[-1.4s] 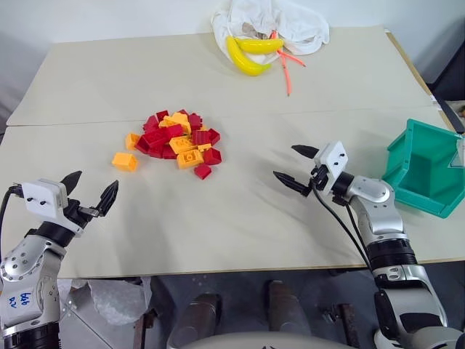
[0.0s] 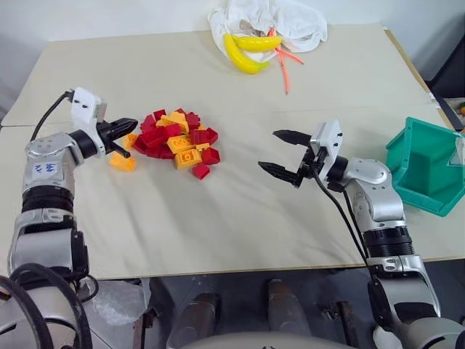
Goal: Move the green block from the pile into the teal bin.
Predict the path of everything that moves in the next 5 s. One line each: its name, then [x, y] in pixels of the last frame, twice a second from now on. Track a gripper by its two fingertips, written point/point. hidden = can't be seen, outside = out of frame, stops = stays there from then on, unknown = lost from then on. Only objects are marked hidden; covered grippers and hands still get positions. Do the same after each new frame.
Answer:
green block: hidden [185, 135] [186, 133] [186, 132] [188, 132] [190, 129] [190, 129] [190, 129] [198, 111] [237, 141] [276, 171]
small red block: [202, 171] [212, 179] [219, 183] [221, 184] [222, 185] [225, 188] stops
small red block: [211, 156] [224, 158] [232, 159] [233, 159] [235, 158] [240, 158] stops
small red block: [194, 121] [195, 119] [199, 119] [210, 119] [240, 119] stops
long yellow block: [189, 159] [197, 169] [206, 176] [209, 177] [210, 177] [211, 178] stops
long yellow block: [182, 144] [202, 148] [214, 152] [215, 153] [217, 154] [225, 158] stops
long yellow block: [180, 122] [182, 122] [178, 117] [184, 112] [215, 113] [215, 111] [215, 111] [215, 111] [221, 108] hidden hidden
left gripper: [136, 120]/[138, 122] [185, 142]/[187, 144] [179, 121]/[181, 124] [167, 108]/[170, 111] [199, 127]/[201, 129] [200, 127]/[206, 131] [187, 116]/[211, 123] [183, 123]/[198, 132] [191, 107]/[203, 116] [217, 120]/[226, 138] [244, 133]/[250, 161]
right gripper: [272, 133]/[258, 163] [274, 133]/[258, 163] [276, 132]/[259, 162] [276, 128]/[259, 158] [277, 128]/[260, 157] [277, 127]/[260, 156] [277, 124]/[259, 153] [276, 124]/[259, 153] [289, 121]/[271, 150] [301, 138]/[286, 168] [313, 154]/[300, 186]

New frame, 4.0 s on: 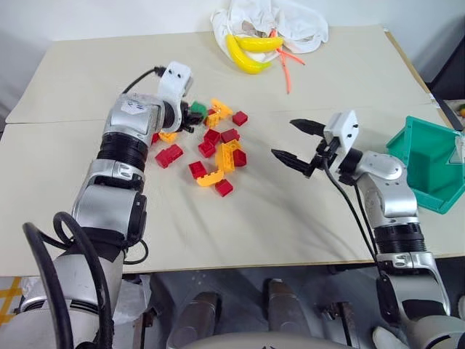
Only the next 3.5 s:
green block: [198, 111] [237, 141] [276, 171] [303, 187] [322, 177] [392, 137] [423, 133] [415, 164]
left gripper: [191, 107]/[203, 116] [217, 120]/[226, 138] [244, 133]/[250, 161] [252, 147]/[256, 181] [254, 151]/[256, 189] [267, 145]/[271, 185] [267, 141]/[271, 180] [247, 120]/[256, 159]
right gripper: [289, 121]/[271, 150] [301, 138]/[286, 168] [313, 154]/[300, 186] [312, 162]/[305, 194] [317, 164]/[313, 185] [382, 127]/[375, 144] [420, 124]/[411, 139] [418, 125]/[405, 153]

